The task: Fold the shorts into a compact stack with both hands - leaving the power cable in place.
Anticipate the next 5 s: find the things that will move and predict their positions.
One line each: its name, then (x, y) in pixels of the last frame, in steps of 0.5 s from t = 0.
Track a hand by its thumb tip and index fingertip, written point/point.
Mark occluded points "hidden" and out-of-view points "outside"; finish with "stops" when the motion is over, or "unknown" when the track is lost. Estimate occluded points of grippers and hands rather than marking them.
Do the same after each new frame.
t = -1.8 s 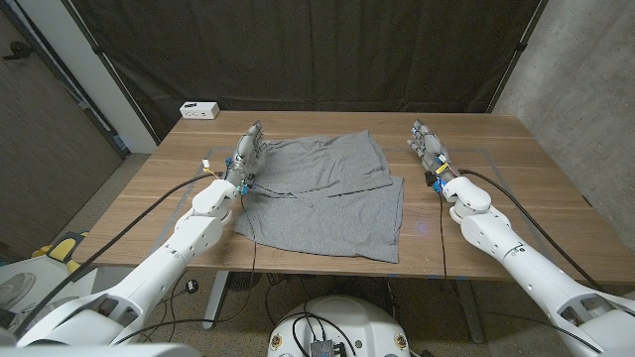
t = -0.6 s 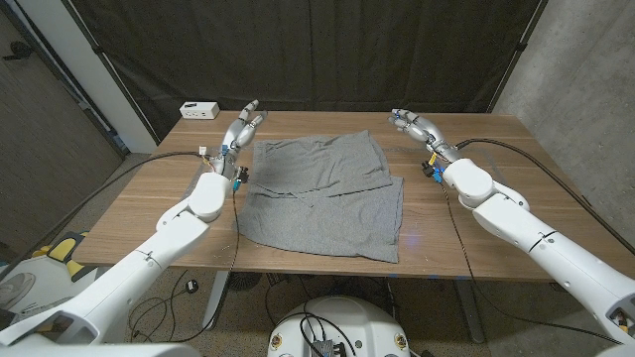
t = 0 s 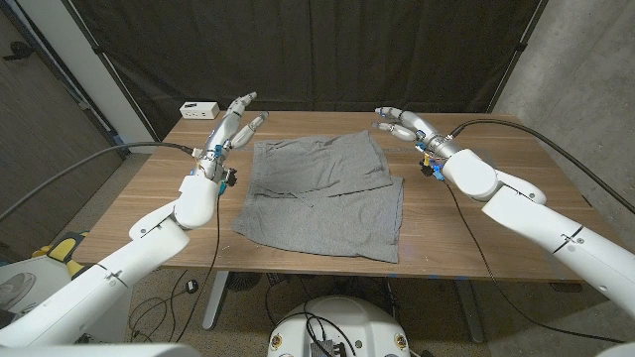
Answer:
left robot hand: (267, 113)/(255, 93) (266, 122)/(254, 98) (265, 131)/(253, 103) (262, 143)/(250, 114) (261, 155)/(251, 127) (259, 169)/(251, 140) (256, 181)/(248, 152) (250, 196)/(248, 164) (245, 208)/(249, 175) (240, 218)/(249, 184) (235, 227)/(251, 192)
right robot hand: (373, 125)/(376, 110) (368, 138)/(371, 121) (363, 150)/(365, 131) (362, 164)/(364, 143) (361, 177)/(363, 157) (361, 187)/(361, 169) (360, 198)/(360, 179) (361, 210)/(361, 189) (362, 222)/(363, 198) (363, 234)/(363, 208) (366, 245)/(364, 217)

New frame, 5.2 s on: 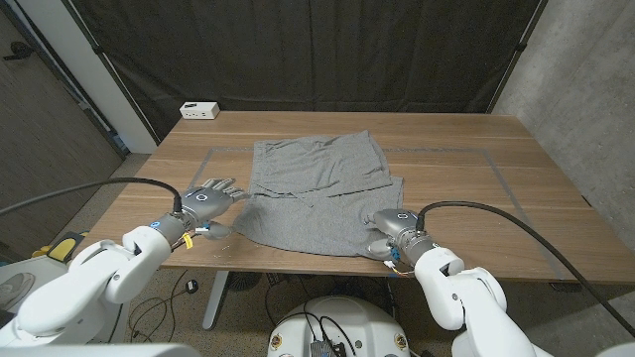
grey shorts: (323, 196) (323, 196) (323, 196) (323, 196) (323, 195) (322, 192) (321, 189) (320, 184) (319, 179) (315, 175) (312, 173)
left robot hand: (233, 230)/(252, 195) (235, 232)/(254, 198) (241, 232)/(255, 203) (246, 230)/(254, 212) (246, 225)/(251, 214) (243, 218)/(247, 209) (241, 212)/(247, 201) (242, 201)/(247, 188) (243, 186)/(246, 174) (239, 175)/(243, 162) (232, 168)/(235, 156)
right robot hand: (366, 248)/(365, 220) (370, 252)/(369, 225) (374, 254)/(371, 229) (375, 252)/(373, 233) (378, 246)/(375, 235) (380, 242)/(376, 234) (380, 236)/(377, 226) (381, 224)/(378, 214) (382, 210)/(381, 201) (382, 196)/(380, 186) (384, 184)/(382, 174)

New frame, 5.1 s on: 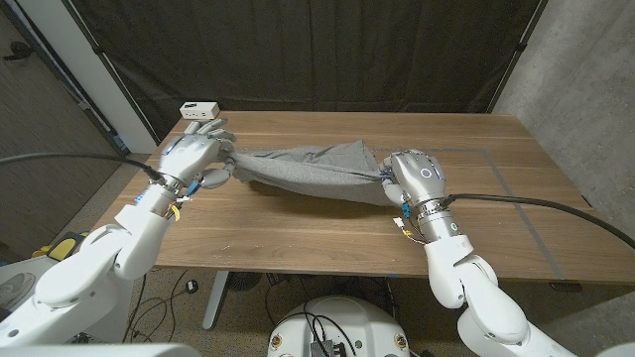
grey shorts: (312, 173) (309, 172) (308, 168) (307, 164) (306, 160) (304, 156) (302, 155) (301, 155) (300, 157) stops
left robot hand: (230, 167)/(233, 155) (224, 160)/(227, 148) (225, 153)/(226, 142) (225, 146)/(225, 136) (225, 140)/(223, 130) (229, 134)/(227, 124) (231, 132)/(229, 122) (232, 133)/(230, 124) (233, 138)/(230, 128) (233, 143)/(229, 134) (234, 147)/(230, 138)
right robot hand: (384, 181)/(382, 172) (382, 167)/(379, 157) (379, 157)/(376, 147) (376, 147)/(373, 138) (373, 138)/(370, 128) (370, 134)/(366, 125) (365, 131)/(361, 122) (360, 130)/(357, 121) (356, 130)/(352, 121) (352, 131)/(348, 123) (348, 134)/(344, 126)

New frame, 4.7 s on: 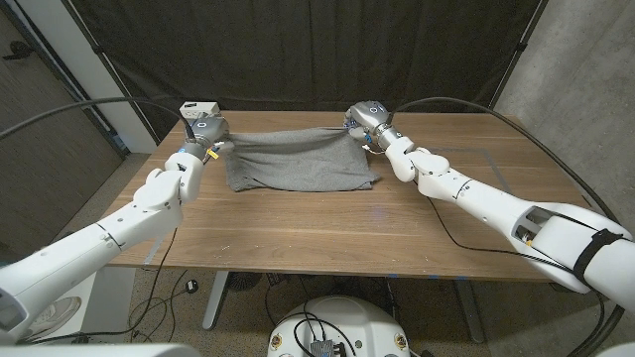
left robot hand: (233, 145)/(229, 136) (234, 148)/(231, 140) (236, 151)/(233, 142) (245, 151)/(238, 143) (246, 148)/(238, 136) (248, 145)/(237, 128) (249, 143)/(237, 121) (253, 144)/(234, 120) (257, 149)/(233, 124) (259, 159)/(236, 131) (255, 172)/(240, 140)
right robot hand: (350, 132)/(346, 124) (347, 135)/(343, 127) (345, 137)/(340, 129) (347, 137)/(340, 129) (343, 138)/(337, 129) (339, 139)/(333, 128) (334, 140)/(329, 128) (326, 142)/(324, 126) (321, 146)/(322, 129) (320, 154)/(321, 137) (320, 163)/(321, 147)

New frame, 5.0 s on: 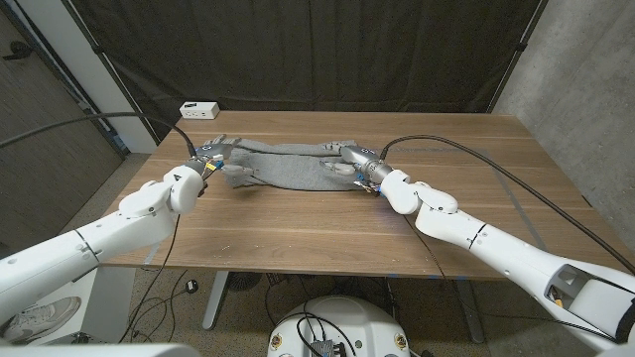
left robot hand: (255, 172)/(240, 140) (249, 180)/(244, 148) (244, 182)/(246, 154) (241, 183)/(247, 159) (242, 180)/(248, 161) (242, 178)/(249, 163) (244, 172)/(251, 159) (248, 164)/(256, 153) (252, 157)/(260, 147) (254, 152)/(263, 142) (258, 147)/(268, 138)
right robot hand: (320, 163)/(321, 147) (320, 170)/(322, 155) (320, 173)/(323, 158) (321, 176)/(324, 162) (321, 177)/(324, 164) stops

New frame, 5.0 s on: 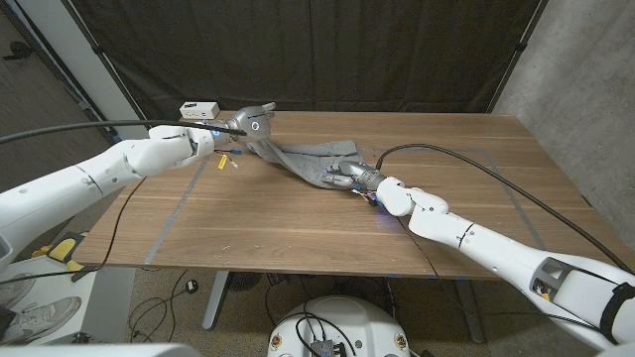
grey shorts: (310, 161) (312, 159) (314, 157) (317, 156) (319, 155) (321, 155) (323, 157) (325, 159) (327, 161) stops
left robot hand: (258, 147)/(268, 138) (266, 140)/(276, 132) (275, 133)/(286, 126) (290, 130)/(301, 123) (305, 128)/(317, 120) (318, 128)/(331, 119) (328, 133)/(343, 125) (334, 140)/(347, 136) (335, 146)/(346, 145) (340, 147)/(353, 147) (346, 144)/(367, 143)

